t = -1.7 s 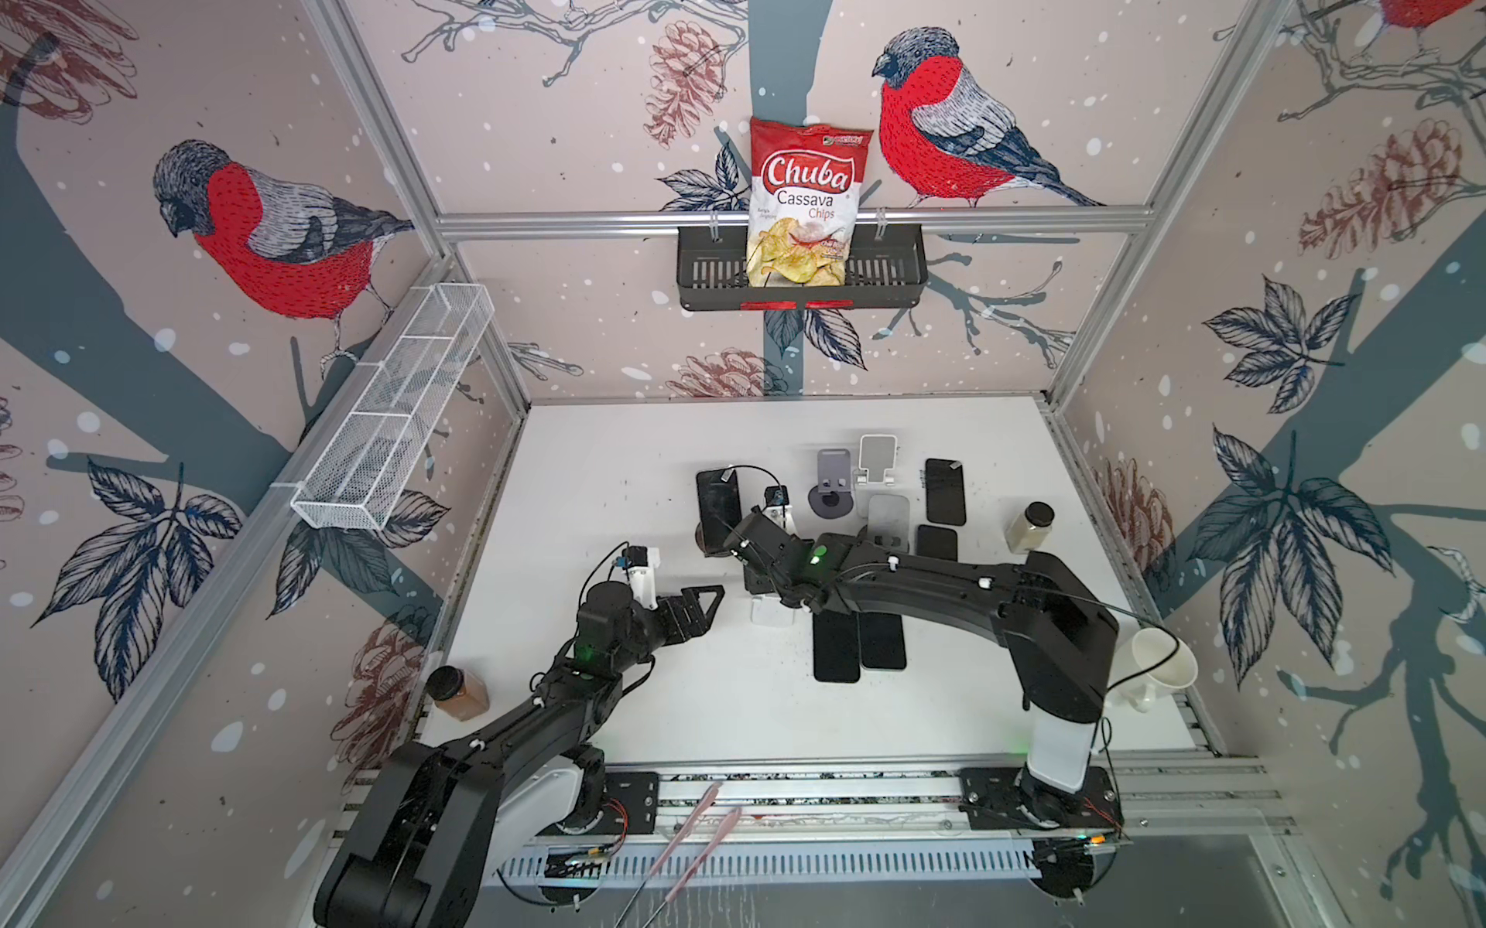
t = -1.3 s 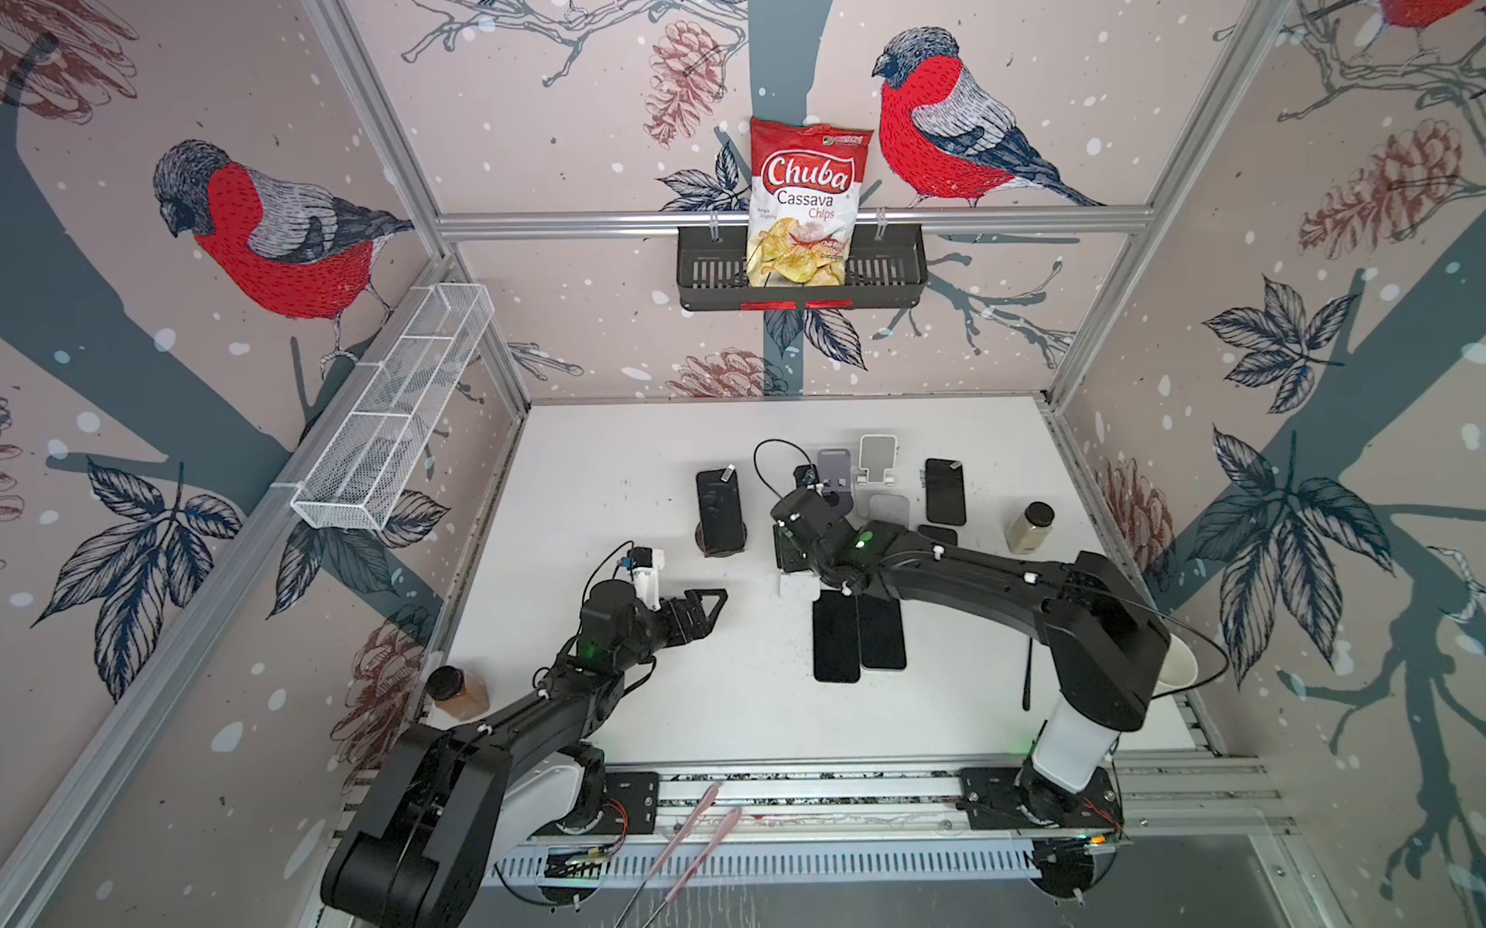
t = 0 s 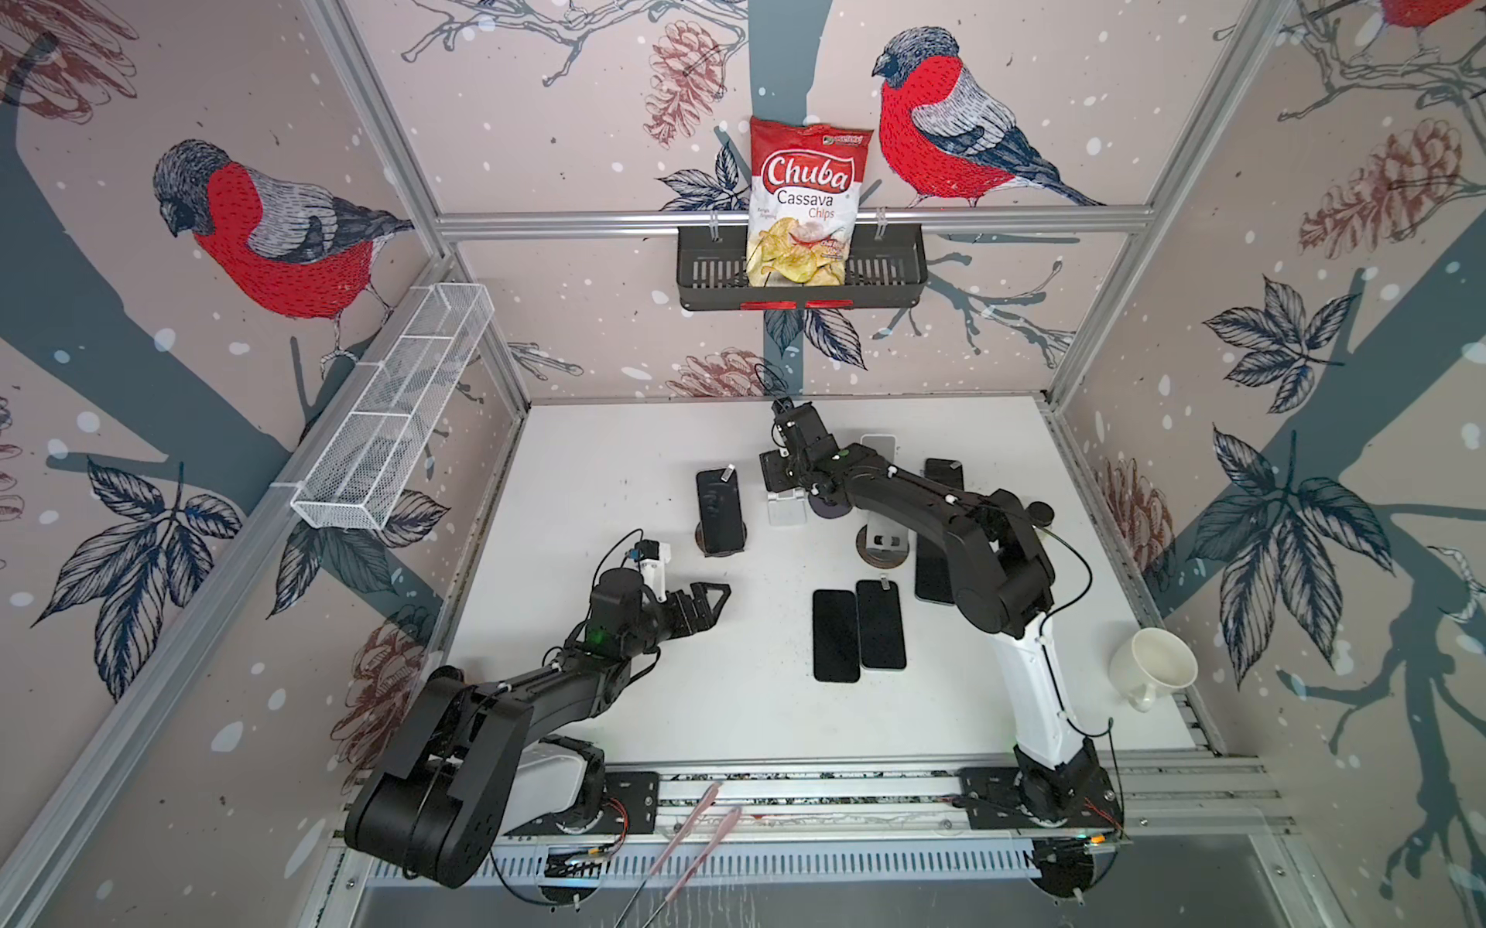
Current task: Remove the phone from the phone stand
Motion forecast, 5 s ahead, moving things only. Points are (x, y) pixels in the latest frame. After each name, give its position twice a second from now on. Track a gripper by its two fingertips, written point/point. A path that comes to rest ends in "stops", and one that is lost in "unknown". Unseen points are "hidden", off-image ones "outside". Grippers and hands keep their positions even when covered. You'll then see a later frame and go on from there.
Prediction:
black phone with small sticker: (720, 510) (720, 510) (720, 510) (720, 510) (720, 510) (720, 510) (720, 510) (721, 512) (725, 518) (727, 527) (729, 540)
robot's left gripper: (692, 599)/(729, 590) (690, 595)/(727, 585) (681, 589)/(720, 579) (668, 591)/(709, 579) stops
robot's right gripper: (762, 466)/(792, 457) (758, 467)/(795, 456) (757, 442)/(806, 428) (740, 458)/(792, 440) (709, 511)/(759, 495) (699, 541)/(747, 525) (696, 541)/(742, 527) (703, 541)/(738, 531) (709, 543)/(744, 533) (715, 558)/(751, 546) (718, 564)/(753, 551)

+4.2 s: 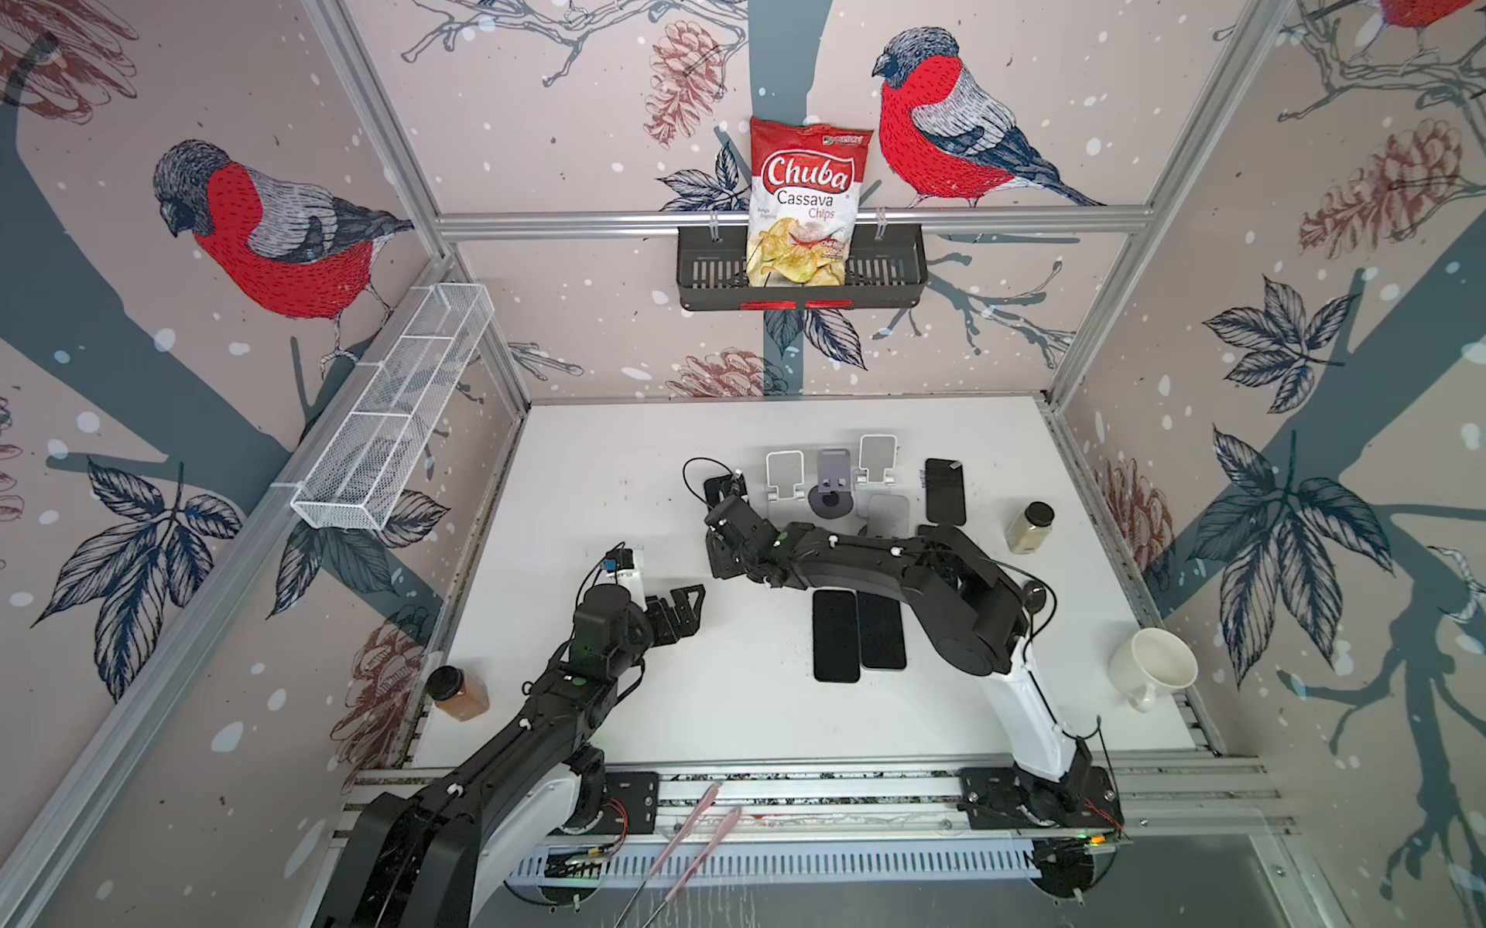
black phone with small sticker: (727, 520) (728, 532) (729, 545) (729, 534) (736, 545) (739, 542) (749, 543) (763, 559) (771, 581) (780, 603) (780, 606)
robot's left gripper: (659, 599)/(703, 590) (659, 601)/(703, 591) (659, 598)/(703, 589) (660, 599)/(703, 590) (664, 596)/(707, 587) (683, 563)/(723, 553) (685, 561)/(725, 551) (683, 558)/(723, 549) (681, 563)/(721, 555) (681, 560)/(721, 552) (698, 565)/(733, 562)
robot's right gripper: (712, 548)/(747, 538) (718, 567)/(754, 553) (718, 560)/(754, 547) (715, 548)/(751, 536) (725, 557)/(760, 544) (728, 551)/(763, 538) (733, 548)/(769, 535) (756, 566)/(792, 553) (767, 604)/(804, 591) (765, 621)/(801, 608) (762, 627)/(798, 612)

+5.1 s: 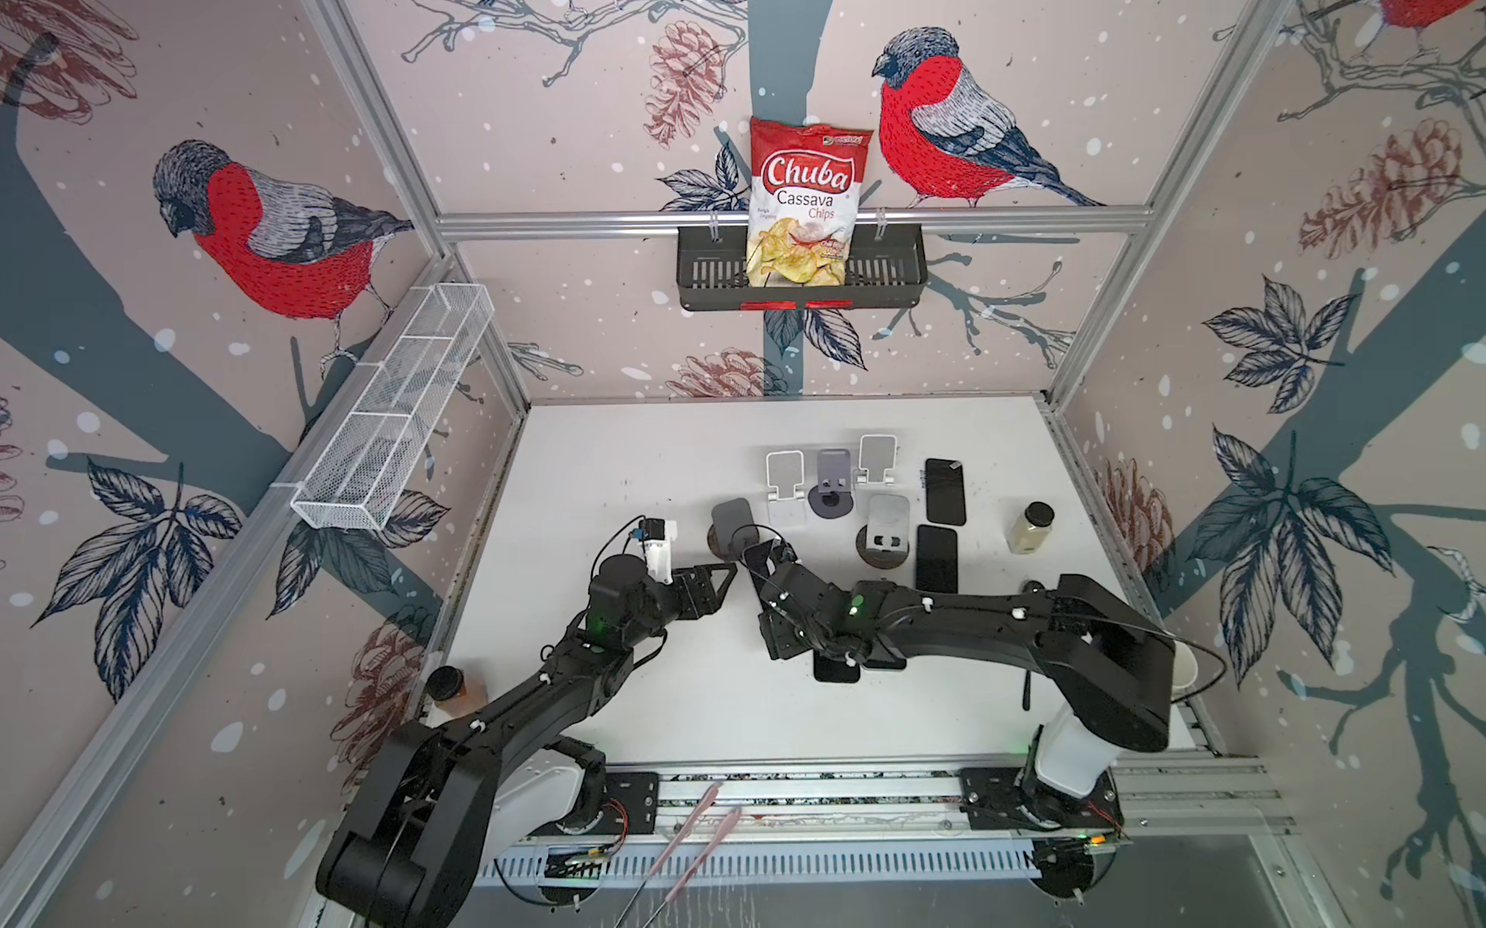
black phone with small sticker: (778, 606) (766, 598) (755, 590) (750, 586) (746, 581) (745, 574) (745, 575) (745, 575) (756, 585) (770, 602) (774, 617)
robot's left gripper: (703, 571)/(735, 568) (724, 562)/(740, 561) (736, 553)/(742, 553) (737, 550)/(739, 550) (734, 547)/(736, 547) (733, 546)/(735, 546) (731, 547)/(734, 547) (728, 547)/(734, 547) (715, 551)/(741, 549) (689, 552)/(722, 540) (685, 559)/(720, 547)
robot's right gripper: (762, 627)/(798, 611) (749, 620)/(785, 602) (735, 615)/(771, 594) (732, 613)/(768, 592) (727, 605)/(766, 582) (729, 592)/(775, 565) (724, 591)/(763, 568) (726, 590)/(763, 568) (736, 596)/(773, 578) (758, 612)/(796, 598) (753, 634)/(791, 621)

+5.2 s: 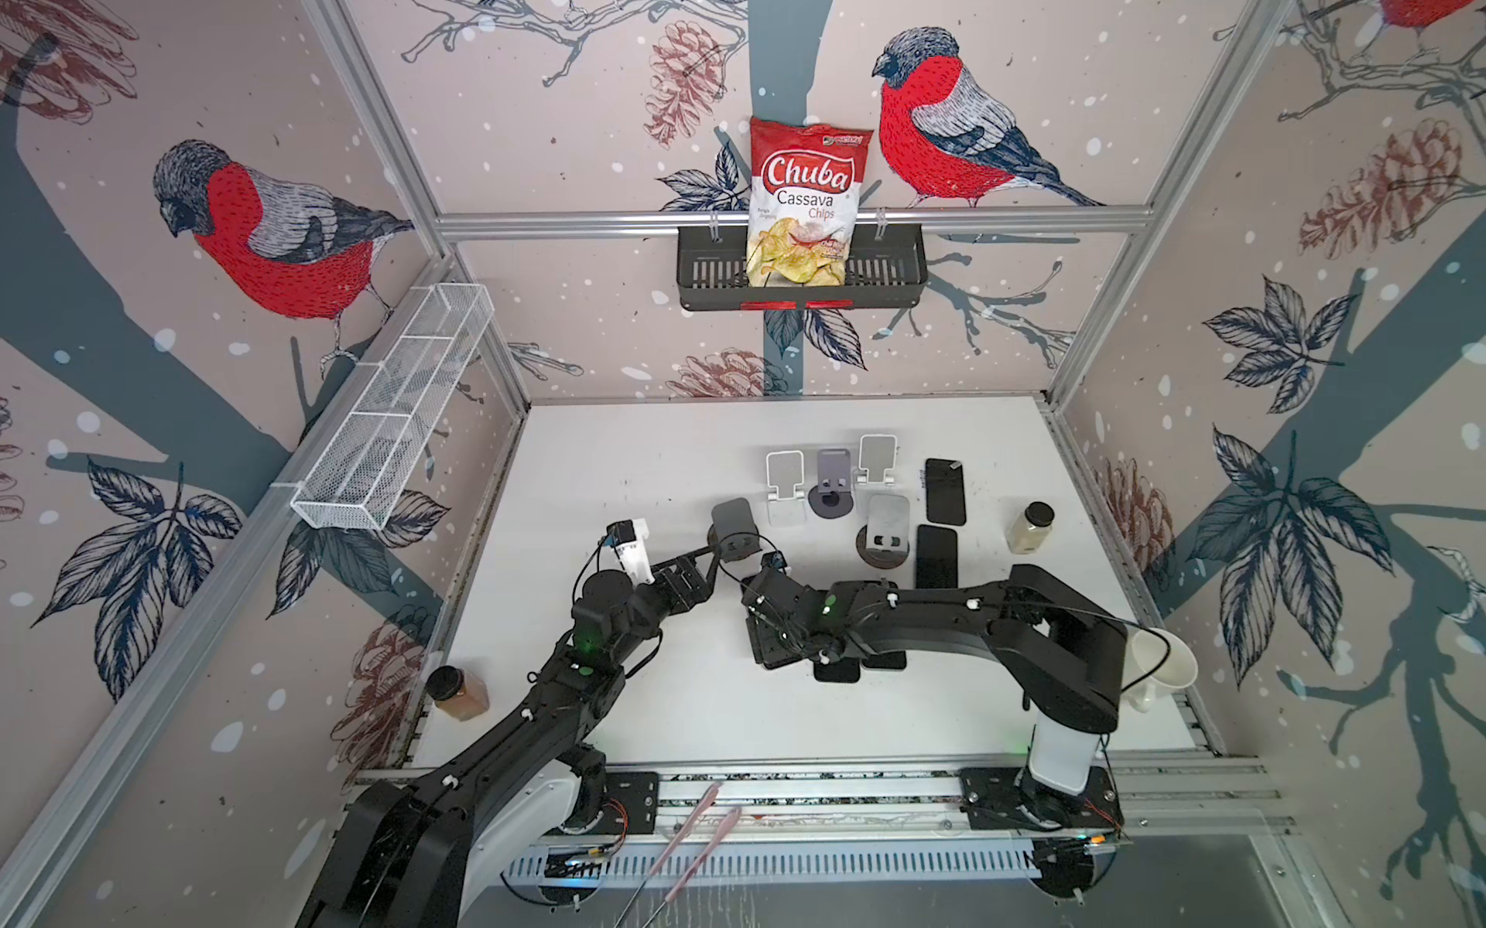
robot's right gripper: (752, 636)/(790, 623) (749, 634)/(787, 622) (755, 638)/(793, 626) (754, 639)/(793, 625) (755, 640)/(794, 625) (756, 641)/(795, 626) (755, 641)/(796, 625) (751, 640)/(800, 619) (754, 625)/(806, 604) (756, 600)/(808, 580) (728, 540)/(778, 521)

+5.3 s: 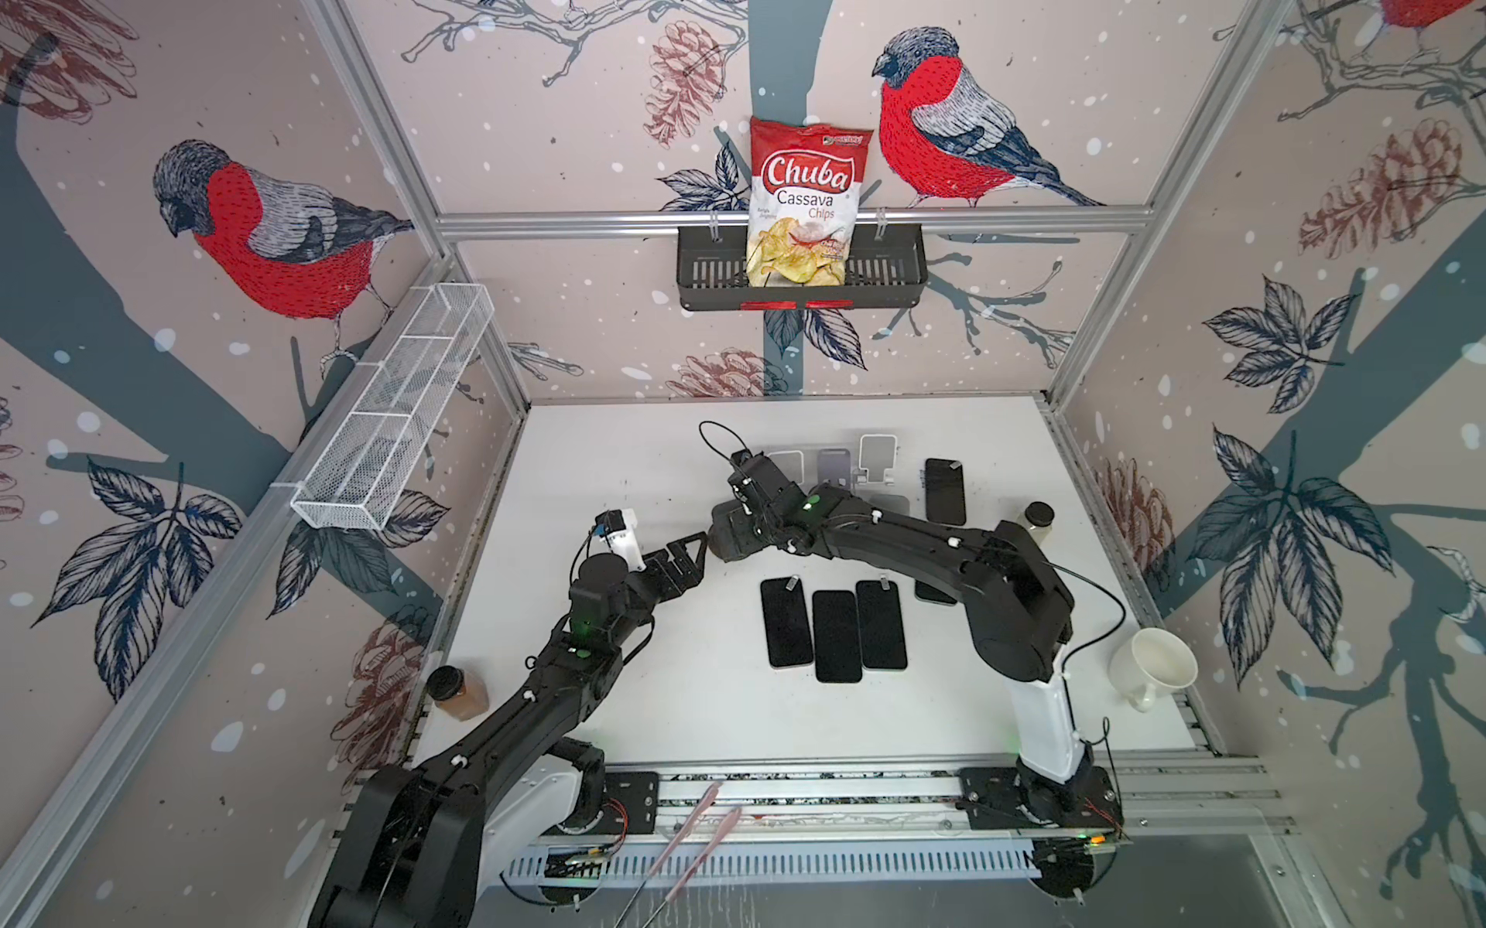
dark gray round-base phone stand: (731, 529) (731, 529) (731, 529) (731, 509) stops
robot's left gripper: (668, 551)/(705, 536) (668, 555)/(705, 539) (668, 557)/(705, 541) (675, 558)/(712, 544) (678, 557)/(715, 544) (677, 555)/(714, 542) (675, 548)/(713, 537) (668, 544)/(709, 534) (642, 539)/(689, 527) (597, 532)/(652, 515) (556, 556)/(615, 534)
robot's right gripper: (720, 530)/(767, 509) (708, 530)/(754, 509) (711, 527)/(743, 512) (712, 505)/(745, 492) (710, 495)/(742, 485) (701, 500)/(748, 485) (711, 487)/(760, 472) (757, 478)/(811, 466) (892, 478)/(950, 482) (980, 488)/(1038, 507) (962, 500)/(1018, 507)

